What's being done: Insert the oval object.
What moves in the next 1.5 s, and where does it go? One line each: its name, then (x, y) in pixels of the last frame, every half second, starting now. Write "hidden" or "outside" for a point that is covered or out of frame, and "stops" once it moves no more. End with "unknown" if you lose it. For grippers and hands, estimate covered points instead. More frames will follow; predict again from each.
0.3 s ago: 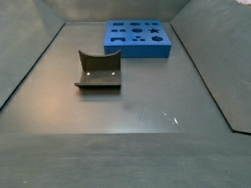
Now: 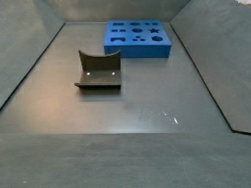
light blue oval peg: hidden (133, 2) (134, 6) (137, 10)

